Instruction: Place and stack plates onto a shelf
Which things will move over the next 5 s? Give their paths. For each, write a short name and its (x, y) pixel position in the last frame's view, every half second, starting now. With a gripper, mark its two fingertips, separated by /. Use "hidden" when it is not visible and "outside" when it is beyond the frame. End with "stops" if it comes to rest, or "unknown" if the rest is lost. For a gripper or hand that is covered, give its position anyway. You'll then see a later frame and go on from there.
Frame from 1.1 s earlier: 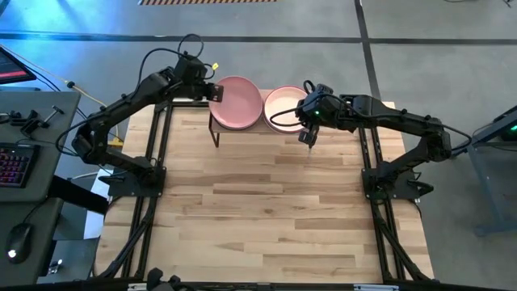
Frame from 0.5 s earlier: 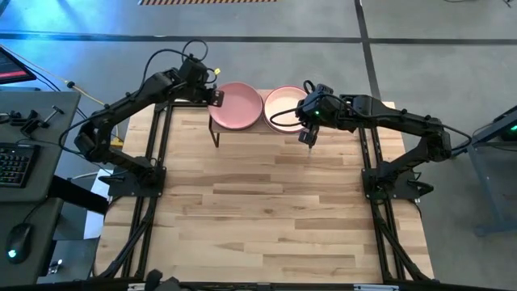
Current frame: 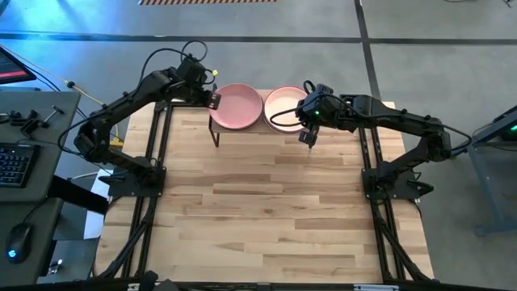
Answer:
robot's left gripper: (206, 99)/(212, 100) (196, 99)/(202, 101) (197, 106)/(201, 109) (203, 117)/(207, 121) (207, 129)/(209, 133) (208, 135)/(210, 140) (208, 138)/(210, 143) (208, 142)/(210, 147) (208, 142)/(210, 147) (208, 145)/(208, 151) (200, 150)/(199, 157)
robot's right gripper: (300, 115)/(301, 111) (301, 119)/(302, 114) (309, 125)/(310, 120) (308, 136)/(309, 132) (308, 146)/(309, 143) (310, 150)/(311, 147) (311, 155)/(312, 152) (313, 161)/(314, 158) (314, 160)/(314, 157) (321, 158)/(321, 155) (330, 157)/(329, 153)

